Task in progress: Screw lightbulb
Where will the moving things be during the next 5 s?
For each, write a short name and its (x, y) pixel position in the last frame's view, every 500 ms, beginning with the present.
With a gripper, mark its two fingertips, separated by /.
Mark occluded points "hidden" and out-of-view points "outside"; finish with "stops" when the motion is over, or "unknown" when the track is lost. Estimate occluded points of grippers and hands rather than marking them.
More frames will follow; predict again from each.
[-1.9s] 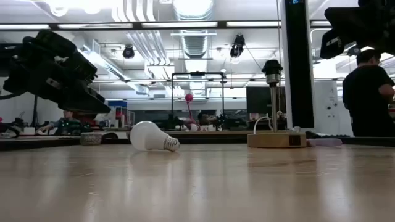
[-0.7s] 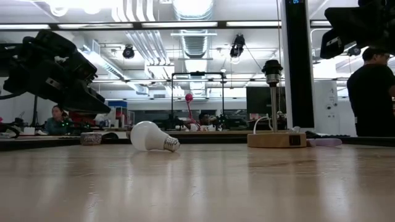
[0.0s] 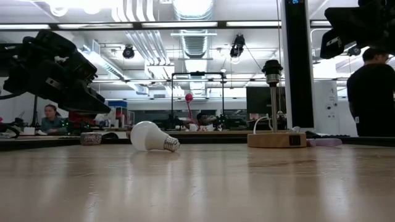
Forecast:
white light bulb: (152, 138) (152, 138) (152, 138) (152, 138) (152, 138) (152, 138) (152, 138) (160, 137) (172, 137) (185, 137) (187, 137)
robot's left gripper: (108, 112)/(108, 112) (121, 99)/(121, 99) (129, 78)/(129, 78) (128, 40)/(128, 40) (136, 39)/(136, 39) (138, 81)/(138, 81) (130, 106)/(130, 106) (124, 128)/(124, 128) (138, 135)/(138, 135) (157, 136)/(157, 136) (170, 97)/(170, 97)
robot's right gripper: (327, 12)/(327, 12) (327, 12)/(327, 12) (327, 12)/(327, 12) (325, 13)/(325, 13) (324, 14)/(324, 14) (308, 16)/(308, 16) (262, 38)/(262, 38) (228, 60)/(227, 61) (209, 88)/(207, 91) (212, 121)/(209, 123) (236, 91)/(230, 95)

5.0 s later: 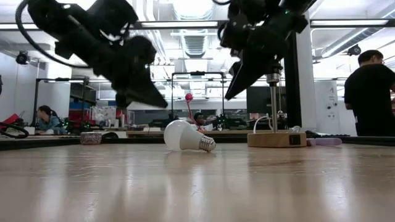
robot's left gripper: (170, 97)/(170, 97) (195, 88)/(194, 88) (199, 106)/(196, 109) (210, 94)/(213, 94) (252, 61)/(260, 56) (266, 41)/(276, 31) (266, 40)/(277, 29) (266, 40)/(277, 29) (266, 41)/(278, 27) (244, 57)/(254, 45) (176, 73)/(181, 70)
robot's right gripper: (236, 91)/(230, 95) (266, 72)/(259, 79) (274, 85)/(267, 91) (273, 86)/(266, 92) (271, 86)/(263, 92) (271, 85)/(263, 91) stops

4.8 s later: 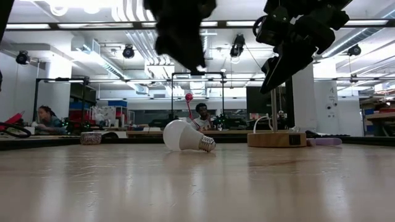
white light bulb: (186, 137) (186, 137) (186, 137) (186, 137) (175, 137) (164, 137) (164, 137) (161, 137) (157, 136) (163, 136) (167, 136)
robot's left gripper: (185, 76)/(190, 72) (163, 72)/(170, 71) (145, 88)/(153, 89) (142, 86)/(146, 93) (138, 99)/(143, 104) (128, 118)/(132, 120) (131, 136)/(135, 137) (136, 135)/(140, 136) (136, 139)/(141, 140) (149, 146)/(154, 146) (151, 144)/(156, 144)
robot's right gripper: (271, 85)/(263, 91) (261, 78)/(255, 85) (247, 64)/(241, 72) (212, 100)/(211, 105) (196, 127)/(198, 129) (191, 152)/(193, 151) (189, 130)/(187, 129) (176, 125)/(177, 125) (176, 122)/(182, 127) (172, 121)/(179, 128) (171, 121)/(179, 128)

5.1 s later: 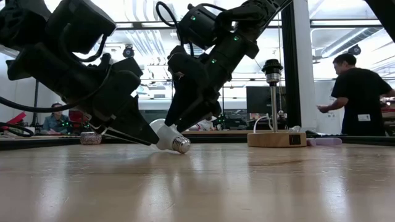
white light bulb: (167, 136) (168, 136) (169, 136) (170, 136) (175, 129) (205, 75) (243, 31) (260, 28) (266, 35) (272, 42) (270, 47)
robot's left gripper: (151, 144)/(156, 143) (153, 143)/(158, 142) (160, 146)/(166, 144) (167, 141)/(173, 139) (163, 105)/(165, 96) (167, 17)/(170, 11) (209, 1)/outside (239, 7)/(242, 4) (236, 20)/(238, 17) (248, 16)/(251, 12) (261, 24)/(264, 20)
robot's right gripper: (171, 122)/(179, 129) (174, 127)/(183, 134) (174, 129)/(183, 135) (173, 153)/(183, 156) (178, 147)/(182, 148) (204, 59)/(204, 63) (242, 38)/(242, 42) (253, 28)/(253, 32) (264, 43)/(265, 47) (263, 48)/(265, 53) (263, 52)/(264, 57)

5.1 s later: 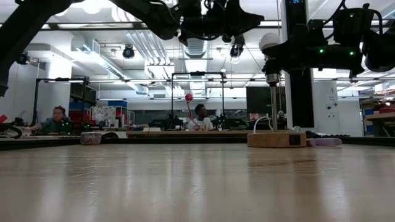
robot's left gripper: (261, 24)/(264, 20) (259, 29)/(262, 26) (261, 19)/(263, 14) (258, 25)/(258, 25) (257, 34)/(257, 34) (257, 38)/(257, 38) (259, 37)/(259, 37) (260, 35)/(260, 35) stops
robot's right gripper: (262, 52)/(264, 58) (262, 53)/(264, 60) (262, 55)/(263, 59) (262, 56)/(263, 60) (262, 57)/(263, 60) (262, 56)/(263, 60) (262, 56)/(264, 60) (262, 56)/(264, 60) (264, 57)/(266, 61) (274, 53)/(275, 59) (284, 31)/(284, 37)

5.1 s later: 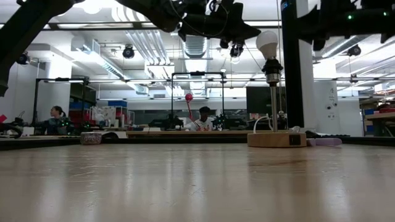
robot's left gripper: (261, 32)/(261, 32) (262, 31)/(262, 31) (262, 32)/(262, 32) (260, 33)/(260, 33) (263, 32)/(263, 32) (262, 34)/(262, 34) (262, 34)/(262, 34) (260, 39)/(260, 39) stops
robot's right gripper: (282, 28)/(283, 32) (269, 26)/(269, 27) (266, 32)/(266, 32) (270, 34)/(270, 35) (270, 35)/(270, 35) (273, 30)/(273, 30) (281, 41)/(282, 41) (278, 43)/(279, 43) (279, 42)/(279, 42) (278, 45)/(278, 45) (280, 48)/(280, 48)

